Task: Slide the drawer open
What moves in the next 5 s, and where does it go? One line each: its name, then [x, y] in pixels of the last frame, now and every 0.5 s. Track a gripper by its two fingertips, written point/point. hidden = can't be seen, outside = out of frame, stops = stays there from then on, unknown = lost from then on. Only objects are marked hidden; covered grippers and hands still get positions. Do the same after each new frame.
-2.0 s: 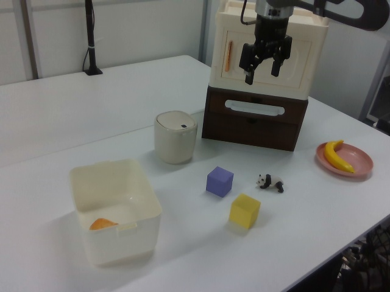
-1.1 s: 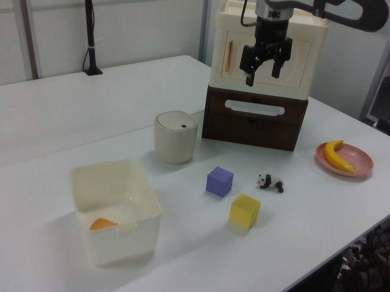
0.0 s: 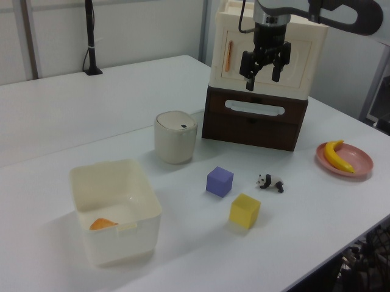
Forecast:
gripper: [274, 81]/[251, 89] [273, 79]/[249, 87] [274, 77]/[250, 84] [275, 93]/[252, 101] [280, 116]/[258, 128] [278, 127]/[257, 139] [275, 112]/[256, 126] [271, 106]/[254, 121] [271, 101]/[253, 115] [266, 101]/[249, 115] [266, 98]/[252, 116]

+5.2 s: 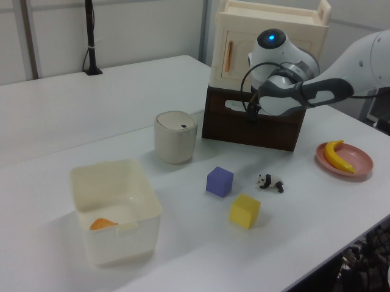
gripper: [267, 98]/[254, 117] [264, 101]/[251, 121] [265, 102]/[253, 123] [269, 104]/[257, 125] [269, 108]/[260, 125] [268, 105]/[260, 121] [268, 104]/[261, 117] [268, 105]/[262, 116] [266, 103]/[260, 115] [262, 104]/[256, 116] [262, 106]/[257, 116]

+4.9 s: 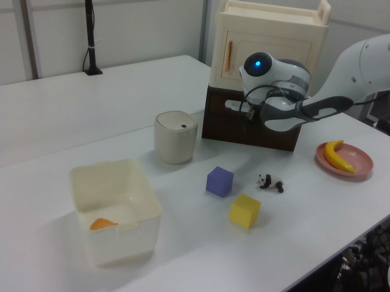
gripper: [262, 106]/[257, 116] [261, 109]/[258, 115] [260, 110]/[258, 114] [260, 110]/[258, 114] [260, 109]/[258, 114] [260, 110]/[258, 114] [259, 112]/[257, 117] [259, 114]/[257, 119] [259, 117]/[257, 122] [254, 117]/[254, 117] [257, 113]/[253, 122]

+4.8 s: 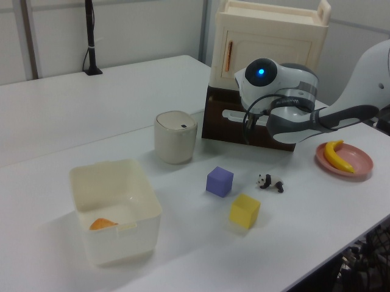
gripper: [255, 115]/[254, 120] [258, 111]/[253, 125] [260, 119]/[255, 131] [261, 115]/[257, 126] stops

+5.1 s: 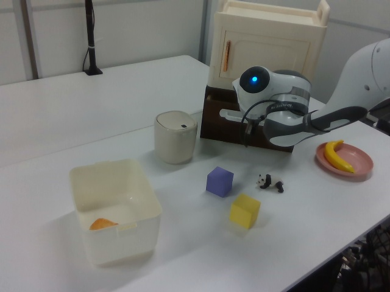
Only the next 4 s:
gripper: [256, 121]/[254, 126] [256, 111]/[249, 130] [257, 109]/[248, 129] [263, 91]/[249, 112] [272, 79]/[253, 97] [266, 88]/[244, 101] [260, 90]/[236, 100] [258, 92]/[233, 101] [258, 86]/[231, 93]

